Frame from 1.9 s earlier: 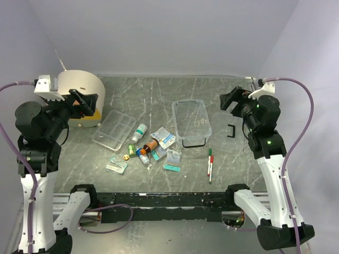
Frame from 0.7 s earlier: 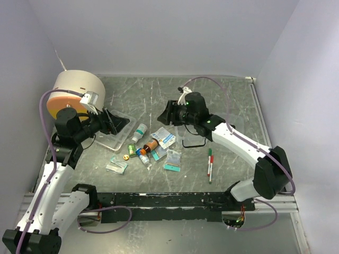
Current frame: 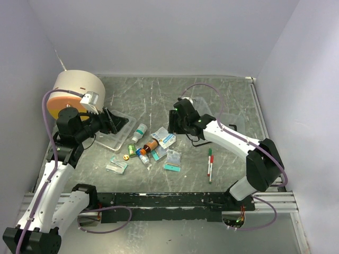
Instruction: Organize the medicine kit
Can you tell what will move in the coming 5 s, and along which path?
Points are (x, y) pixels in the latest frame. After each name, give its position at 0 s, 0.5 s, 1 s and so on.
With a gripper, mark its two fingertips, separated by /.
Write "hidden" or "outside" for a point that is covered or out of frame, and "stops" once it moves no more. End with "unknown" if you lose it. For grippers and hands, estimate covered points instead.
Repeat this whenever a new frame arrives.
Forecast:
clear first-aid box with red cross: (200, 121) (208, 118) (209, 118) (208, 118) (205, 119) (201, 120) (198, 122) stops
clear lid with black handle: (228, 131) (240, 130) stops
robot's left gripper: (117, 117)/(127, 119) (116, 118)/(126, 120) (115, 118)/(126, 120) (117, 119)/(128, 121) (118, 119)/(128, 121) (118, 119)/(129, 121) (119, 120)/(129, 121) (123, 124)/(133, 125) (109, 126)/(121, 124) (108, 128)/(121, 125) (109, 129)/(122, 127)
robot's right gripper: (169, 129)/(179, 129) (185, 130)/(196, 131) (180, 110)/(193, 113) (178, 105)/(190, 107) (173, 113)/(179, 112) (175, 118)/(177, 117) (170, 126)/(175, 121) (168, 116)/(179, 112) (151, 142)/(155, 130) (150, 153)/(149, 141) (145, 150)/(143, 142)

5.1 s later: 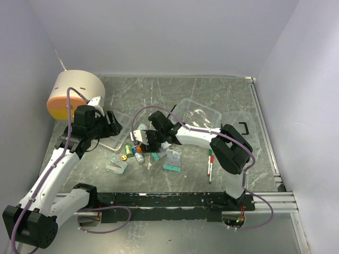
brown bottle with orange cap: (146, 146) (147, 146) (147, 141) (153, 119) (187, 114) (192, 118) (187, 121) (183, 122) (179, 124) stops
robot's left gripper: (109, 129)/(122, 127) (109, 129)/(121, 127) (100, 129)/(113, 126) (101, 129)/(115, 126) (106, 129)/(119, 127) (108, 129)/(120, 127) (108, 129)/(121, 127) (109, 129)/(121, 127) (109, 128)/(121, 126) (109, 128)/(121, 126) (111, 128)/(124, 126)
robot's right gripper: (145, 152)/(143, 142) (146, 153)/(144, 143) (146, 150)/(145, 143) (148, 118)/(153, 113) (182, 104)/(189, 105) (192, 111)/(198, 114) (188, 118)/(193, 122) (180, 118)/(186, 121) (176, 121)/(183, 125) (174, 121)/(182, 125) (176, 112)/(185, 117)

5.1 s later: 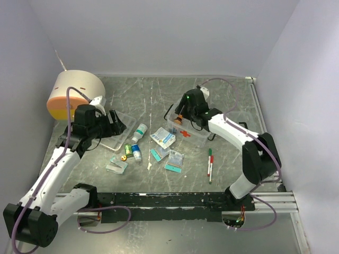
white bottle with green label: (139, 133) (139, 133) (140, 133) (140, 133) (141, 130) (147, 129) (150, 137) (147, 145) (145, 152) (147, 153) (153, 146)
robot's left gripper: (113, 129)/(126, 127) (127, 135)/(138, 134) (130, 137)/(140, 137) (132, 138)/(140, 139) (136, 138)/(140, 138) (142, 136)/(146, 137) (143, 147)/(147, 148) (139, 156)/(142, 157) (140, 157)/(144, 157) (142, 157)/(145, 158) (127, 123)/(139, 123)
robot's right gripper: (176, 110)/(186, 114) (170, 117)/(177, 116) (167, 122)/(173, 120) (168, 121)/(173, 120) (171, 118)/(175, 118) (159, 133)/(166, 124) (153, 152)/(155, 137) (152, 157)/(151, 143) (150, 157)/(148, 146) (147, 154)/(146, 146) (150, 151)/(152, 142)

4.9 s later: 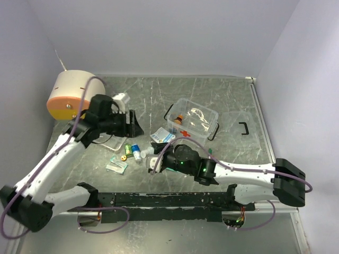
white bottle with green label: (149, 152) (170, 119) hidden hidden hidden (184, 123) (182, 124) (180, 126) (178, 126) hidden (178, 126)
robot's left gripper: (132, 131)/(143, 132) (120, 125)/(132, 125) (117, 131)/(128, 132) (117, 133)/(130, 135) (119, 134)/(131, 135) (119, 134)/(131, 136) (119, 134)/(131, 136) (119, 134)/(131, 136) (119, 134)/(131, 136) (92, 119)/(107, 117) (80, 113)/(95, 108)
robot's right gripper: (149, 153)/(151, 144) (160, 123)/(168, 119) (187, 107)/(194, 111) (184, 117)/(190, 120) (182, 122)/(188, 126) (179, 124)/(186, 128) (175, 126)/(185, 130) (174, 126)/(181, 130) (175, 116)/(186, 120) (154, 131)/(164, 128) (151, 145)/(157, 139)

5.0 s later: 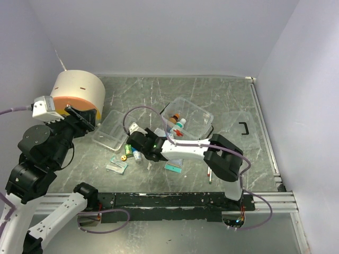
white and blue gauze packet: (161, 138) (160, 137) (158, 137) (157, 134) (153, 124) (150, 114) (147, 107) (146, 106) (146, 107) (149, 104) (164, 101)
robot's left gripper: (80, 113)/(95, 108) (83, 113)/(98, 108) (85, 114)/(100, 109) (84, 117)/(98, 113) (113, 126)/(128, 123) (135, 117)/(142, 115) (137, 109)/(138, 106) (140, 106)/(137, 106) (139, 107)/(139, 107) (139, 103)/(139, 103) (152, 103)/(152, 103)
robot's right gripper: (151, 146)/(157, 139) (154, 146)/(159, 139) (156, 142)/(157, 139) (153, 130)/(153, 129) (157, 117)/(158, 116) (155, 110)/(155, 110) (153, 104)/(153, 104) (155, 102)/(154, 102) (153, 102)/(151, 102) (160, 108)/(162, 108) (185, 113)/(196, 118)

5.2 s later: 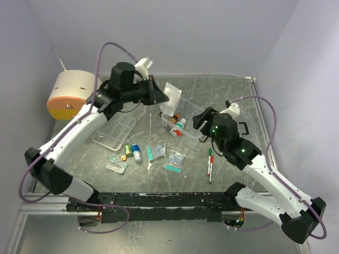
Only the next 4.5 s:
white and blue gauze packet: (171, 99) (191, 117) (195, 124) (194, 128) (193, 133) stops
robot's left gripper: (168, 100)/(168, 100) (193, 119)/(193, 119) (197, 119)/(197, 119) (196, 128)/(196, 128) (193, 128)/(198, 129) (188, 123)/(195, 124) (172, 107)/(180, 108) (138, 126)/(152, 128) (148, 146)/(157, 146) (162, 152)/(168, 153)
robot's right gripper: (195, 117)/(206, 122) (205, 123)/(215, 129) (203, 126)/(213, 131) (201, 125)/(211, 130) (200, 125)/(209, 130) (203, 122)/(213, 127) (199, 119)/(207, 122) (192, 118)/(202, 120) (188, 120)/(197, 122) (184, 127)/(192, 129)

